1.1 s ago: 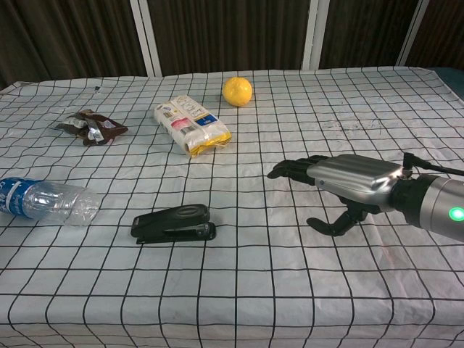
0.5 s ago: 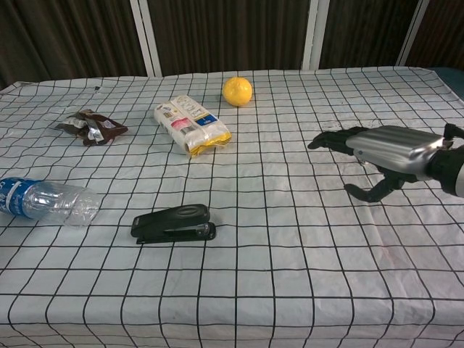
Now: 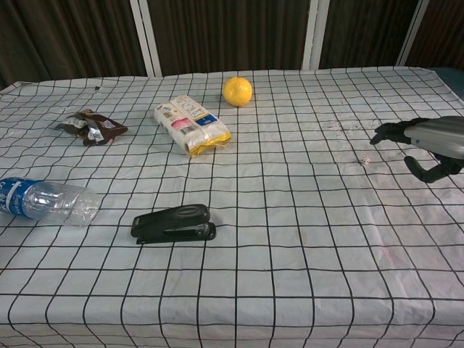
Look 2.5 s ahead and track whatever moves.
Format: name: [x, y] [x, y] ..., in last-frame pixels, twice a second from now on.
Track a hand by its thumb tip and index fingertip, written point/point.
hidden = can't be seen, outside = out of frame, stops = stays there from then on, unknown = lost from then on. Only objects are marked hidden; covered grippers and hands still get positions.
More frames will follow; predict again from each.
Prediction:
silver and black robot hand: [406, 158]/[370, 143] [401, 166]/[366, 153] [402, 169]/[368, 157] [420, 159]/[383, 143] [443, 137]/[402, 113] outside

